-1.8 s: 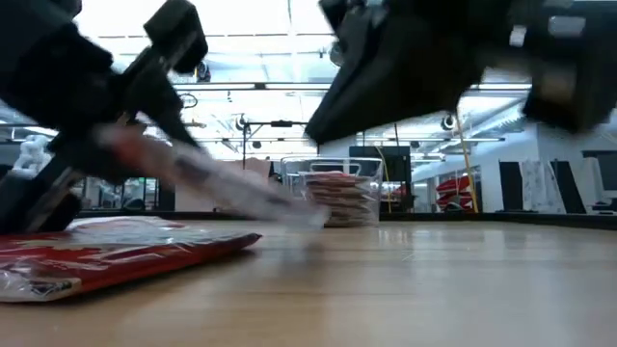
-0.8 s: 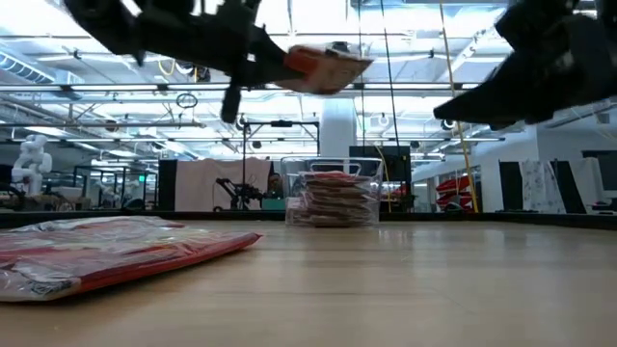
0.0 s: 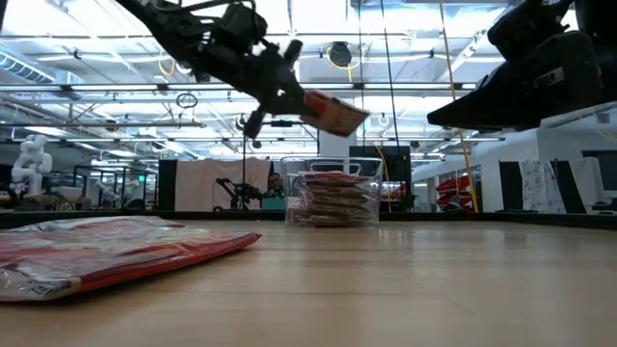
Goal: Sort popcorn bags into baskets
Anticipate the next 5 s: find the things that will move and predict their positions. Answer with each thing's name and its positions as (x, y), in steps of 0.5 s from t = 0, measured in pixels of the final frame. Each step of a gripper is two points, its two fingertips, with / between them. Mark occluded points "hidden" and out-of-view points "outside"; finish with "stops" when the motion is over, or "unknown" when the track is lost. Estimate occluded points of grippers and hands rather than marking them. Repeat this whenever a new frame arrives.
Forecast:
red popcorn bag: (331, 113) (330, 157) (331, 163) (331, 169) stops
robot's left gripper: (319, 109)/(317, 113) (315, 149)/(312, 152) (315, 148)/(306, 158) (315, 141)/(304, 159) (304, 132)/(294, 150) (261, 113)/(270, 113) (251, 141)/(266, 138) (259, 135)/(275, 129) (260, 136)/(275, 131) (260, 136)/(275, 130) (226, 164)/(242, 162)
robot's right gripper: (429, 120)/(429, 120) (432, 120)/(431, 120) (431, 119)/(431, 119) (433, 123)/(433, 123) (435, 131)/(435, 131) (386, 108)/(386, 108) (378, 132)/(378, 132) (370, 172)/(370, 172) (364, 170)/(364, 170) (356, 166)/(356, 166) (356, 93)/(356, 93)

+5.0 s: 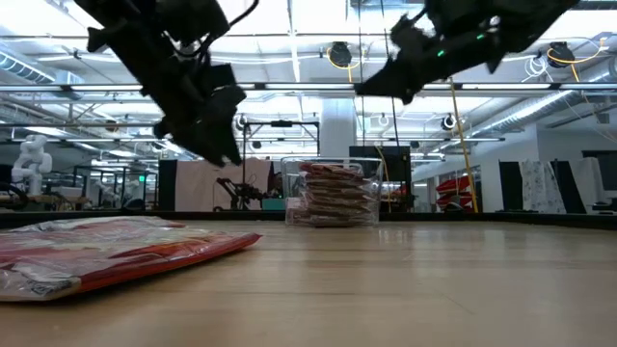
red popcorn bag: (101, 260) (101, 260) (101, 260) (102, 260) (106, 257) (120, 253) (141, 250) (151, 250) (156, 251) (156, 241) (151, 222)
robot's left gripper: (226, 164)/(242, 162) (188, 178)/(206, 175) (165, 157)/(166, 145) (134, 177)/(126, 172) (126, 244)/(119, 248) (131, 254)/(129, 262) (157, 250)/(162, 254) (161, 249)/(168, 251) (174, 246)/(188, 241) (194, 201)/(209, 179) (167, 108)/(178, 77)
robot's right gripper: (356, 93)/(356, 93) (390, 117)/(390, 117) (373, 146)/(373, 146) (286, 193)/(283, 189) (279, 229)/(265, 206) (290, 237)/(264, 204) (278, 285)/(251, 250) (302, 231)/(281, 207) (323, 259)/(297, 235) (287, 257)/(285, 255) (261, 201)/(261, 201)

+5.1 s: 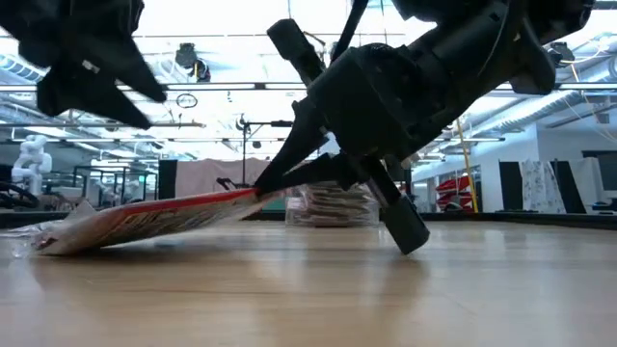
red popcorn bag: (149, 219) (161, 205) (171, 242) (172, 242) (174, 242) (178, 226) (184, 206) (190, 186) (191, 175) (191, 167) (240, 150)
robot's left gripper: (153, 124)/(166, 98) (166, 141)/(173, 108) (148, 164)/(149, 127) (136, 205)/(123, 187) (124, 249)/(115, 239) (123, 251)/(112, 241) (148, 175)/(136, 150) (169, 150)/(166, 132) (161, 143)/(149, 113) (182, 172)/(175, 136) (211, 139)/(204, 125)
robot's right gripper: (261, 191)/(261, 191) (255, 94)/(255, 93) (297, 72)/(297, 72) (316, 206)/(317, 211) (318, 235)/(321, 239) (295, 239)/(300, 235) (289, 205)/(289, 205) (278, 120)/(278, 120) (266, 93)/(266, 93) (264, 87)/(264, 87) (279, 95)/(279, 95)

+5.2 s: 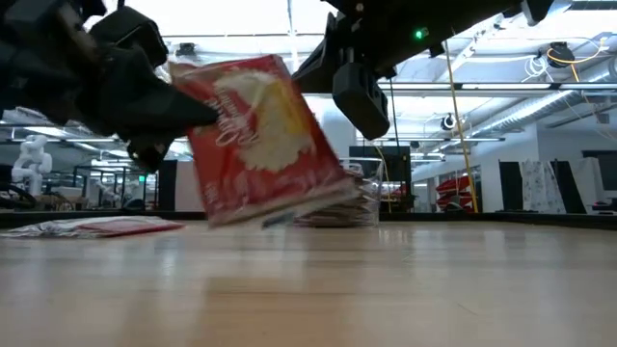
red popcorn bag: (260, 143) (289, 84) (308, 59) (325, 80) (330, 112) (326, 132) (326, 147) (332, 163) stops
robot's left gripper: (216, 122)/(215, 120) (256, 56)/(256, 53) (295, 38)/(295, 36) (305, 65)/(306, 64) (311, 120)/(311, 118) (308, 128)/(308, 126) (304, 140)/(306, 135) (296, 152)/(303, 145) (284, 136)/(290, 131) (248, 149)/(254, 147) (248, 146)/(254, 142)
robot's right gripper: (293, 87)/(293, 87) (371, 47)/(375, 36) (430, 92)/(429, 84) (439, 107)/(437, 106) (439, 103)/(439, 103) (439, 104)/(439, 104) (439, 104)/(439, 104) (439, 104)/(439, 104) (418, 109)/(418, 109) (337, 94)/(337, 94) (282, 144)/(282, 144)

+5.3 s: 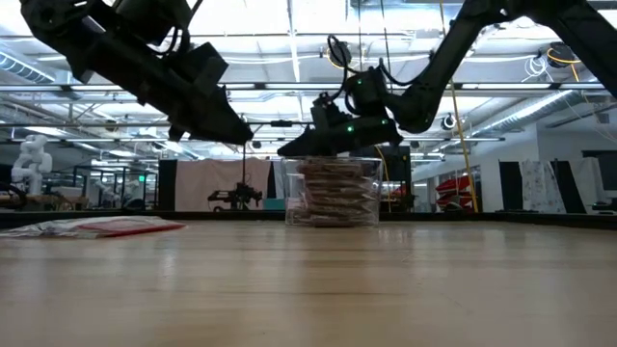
red popcorn bag: (98, 227) (98, 227) (98, 227) (99, 227) (101, 227) (114, 228) (122, 228) (129, 228) (145, 229) (156, 229) (156, 229)
robot's left gripper: (247, 141)/(253, 137) (246, 138)/(251, 133) (214, 169)/(221, 167) (156, 215)/(175, 206) (104, 201)/(116, 199) (117, 228)/(127, 224) (134, 214)/(140, 210) (116, 211)/(125, 213) (151, 218)/(157, 219) (189, 193)/(194, 191) (146, 209)/(145, 214)
robot's right gripper: (278, 153)/(278, 153) (269, 151)/(269, 151) (287, 79)/(287, 79) (360, 116)/(360, 116) (375, 121)/(375, 121) (268, 148)/(268, 148) (257, 189)/(257, 178) (248, 175)/(248, 165) (252, 187)/(248, 174) (250, 186)/(244, 165) (249, 188)/(242, 169)

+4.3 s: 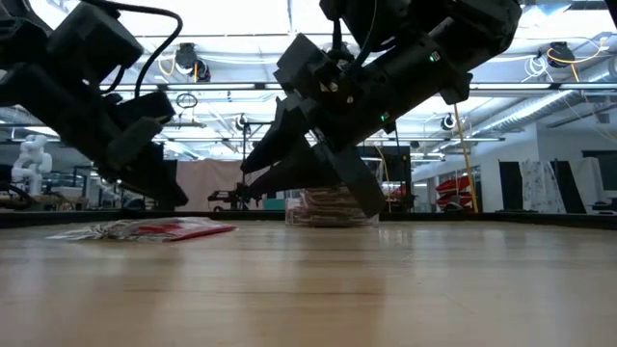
red popcorn bag: (156, 229) (156, 229) (179, 229) (204, 229) (202, 224) (207, 217) (224, 209) (231, 205) (238, 181) (250, 125) (268, 55)
robot's left gripper: (181, 204)/(185, 203) (159, 192)/(161, 195) (166, 226)/(163, 233) (194, 234)/(193, 239) (200, 232)/(200, 236) (200, 226)/(200, 229) (186, 161)/(183, 162) (186, 176)/(185, 199) (205, 197)/(205, 198) (216, 127)/(217, 126) (241, 59)/(243, 56)
robot's right gripper: (253, 189)/(247, 171) (251, 189)/(244, 168) (250, 191)/(242, 173) (273, 225)/(260, 207) (265, 240)/(255, 222) (252, 217)/(252, 217) (256, 200)/(256, 200) (246, 183)/(246, 183) (249, 157)/(249, 157) (315, 76)/(316, 77) (379, 89)/(380, 90)

